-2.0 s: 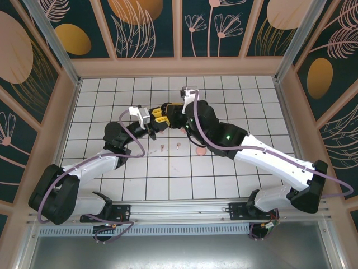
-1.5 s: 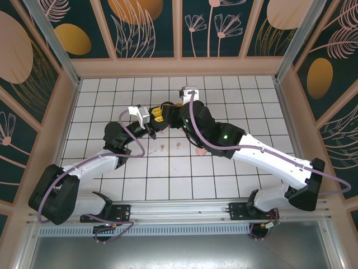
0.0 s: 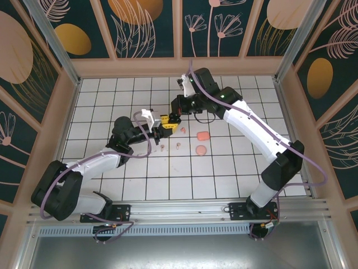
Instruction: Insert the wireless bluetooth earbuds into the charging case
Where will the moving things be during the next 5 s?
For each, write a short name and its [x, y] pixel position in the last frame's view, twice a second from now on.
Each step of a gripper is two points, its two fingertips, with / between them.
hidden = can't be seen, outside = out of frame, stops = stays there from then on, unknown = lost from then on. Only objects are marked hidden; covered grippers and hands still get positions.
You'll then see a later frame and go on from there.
black round charging case: [174, 118] [173, 115] [163, 114] [152, 121] [146, 126] stops
robot's left gripper: [175, 120]/[177, 124] [175, 116]/[177, 119] [160, 109]/[163, 110] [154, 126]/[156, 125] [147, 128]/[150, 127] [131, 125]/[138, 122] [123, 99]/[135, 95] [120, 99]/[130, 95] [119, 102]/[128, 96] [123, 102]/[131, 96] [123, 103]/[132, 97]
robot's right gripper: [171, 109]/[172, 109] [196, 110]/[196, 110] [202, 135]/[210, 138] [202, 136]/[211, 139] [200, 133]/[212, 135] [197, 129]/[210, 132] [200, 131]/[215, 132] [199, 138]/[214, 137] [194, 146]/[208, 145] [193, 148]/[205, 146] [190, 151]/[203, 149]

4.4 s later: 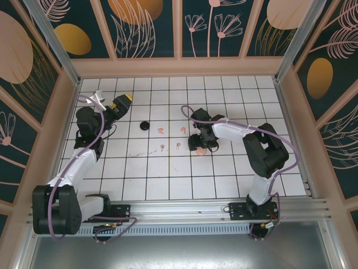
pink round charging case: [201, 150] [198, 152] [198, 152] [198, 152] [198, 152] hidden [185, 105] [181, 104] [179, 104] stops
robot's left gripper: [122, 102]/[130, 96] [123, 103]/[131, 97] [125, 103]/[135, 99] [136, 102]/[145, 100] [141, 106]/[150, 104] [153, 118]/[162, 118] [169, 122]/[177, 124] [172, 110]/[177, 112] [175, 106]/[178, 108] stops
robot's right gripper: [193, 148]/[206, 146] [190, 151]/[203, 149] [192, 153]/[205, 149] [193, 154]/[204, 150] [193, 152]/[200, 150] [187, 118]/[195, 120] [182, 99]/[189, 104] [179, 98]/[183, 105] [176, 100]/[180, 107] stops

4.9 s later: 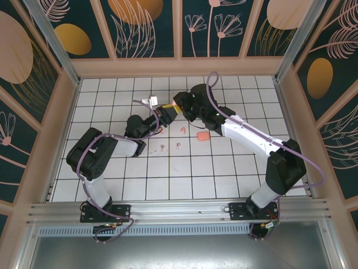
pink round charging case: [177, 104] [177, 104] [180, 106] [181, 109] [182, 112] [183, 114] [181, 112] [180, 111] stops
robot's left gripper: [177, 105]/[179, 106] [177, 105]/[178, 105] [179, 108]/[180, 108] [182, 115]/[183, 116] [183, 118]/[183, 118] [182, 116]/[182, 117] [180, 117]/[181, 118] [178, 112]/[178, 113] stops
robot's right gripper: [176, 99]/[180, 106] [176, 99]/[180, 106] [190, 84]/[198, 96] [192, 112]/[203, 112] [186, 117]/[194, 116] [193, 115]/[201, 115] [195, 114]/[199, 114] [186, 111]/[190, 113] [184, 106]/[187, 108] [183, 108]/[184, 109] [184, 108]/[184, 108]

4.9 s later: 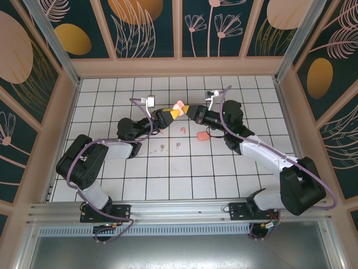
pink round charging case: [178, 108] [184, 106] [189, 104] [187, 111] [184, 116] [183, 115] [182, 114] [176, 110] [152, 95] [133, 92] [128, 92]
robot's left gripper: [179, 111]/[179, 112] [178, 109]/[179, 112] [174, 99]/[181, 108] [178, 111]/[182, 119] [181, 116]/[183, 123] [182, 118]/[183, 122] [182, 118]/[183, 120] [180, 115]/[180, 117] [155, 98]/[157, 100] [137, 94]/[140, 95] [131, 93]/[134, 94]
robot's right gripper: [184, 108]/[184, 108] [187, 100]/[187, 100] [195, 104]/[195, 104] [198, 111]/[198, 111] [189, 115]/[189, 115] [188, 114]/[188, 114] [187, 112]/[187, 112] [186, 106]/[194, 103] [177, 116]/[187, 115] [162, 137]/[171, 138] [160, 141]/[168, 141]

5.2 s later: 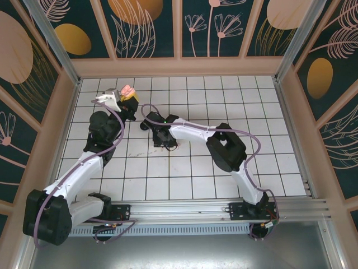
pink round charging case: [128, 91] [128, 93] [128, 93] [129, 93] [135, 97] [149, 110] [161, 117] [169, 114] [173, 113] stops
robot's left gripper: [131, 93]/[134, 94] [131, 95]/[134, 95] [130, 95]/[134, 95] [131, 95]/[134, 95] [138, 98]/[141, 99] [147, 112]/[150, 114] [167, 122]/[169, 125] [175, 115]/[177, 119] stops
robot's right gripper: [159, 144]/[167, 144] [160, 145]/[166, 145] [160, 147]/[164, 146] [164, 145]/[167, 145] [174, 125]/[177, 125] [184, 105]/[187, 105] [184, 100]/[187, 99] [176, 105]/[179, 103] [174, 106]/[177, 104] stops

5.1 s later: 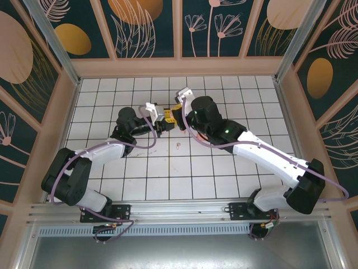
pink round charging case: [174, 113] hidden hidden [175, 114] [175, 114] [175, 113] hidden hidden [168, 107] [157, 104] [152, 105]
pink stemmed earbud: hidden hidden hidden [173, 115] hidden hidden hidden hidden [166, 109] [156, 106] [150, 108]
robot's left gripper: [178, 115]/[179, 119] [179, 117]/[180, 121] [178, 117]/[180, 121] [179, 117]/[180, 120] [179, 116]/[180, 120] [179, 117]/[180, 121] [178, 117]/[179, 120] [176, 111]/[178, 115] [171, 109]/[174, 112] [160, 105]/[163, 108] [155, 106]/[158, 109]
robot's right gripper: [174, 109]/[176, 108] [173, 112]/[175, 110] [174, 110]/[176, 109] [177, 107]/[179, 106] [176, 109]/[177, 108] [175, 111]/[177, 110] [172, 114]/[174, 112] [169, 107]/[183, 99] [189, 107]/[204, 108] [182, 137]/[193, 139] [174, 143]/[183, 144]

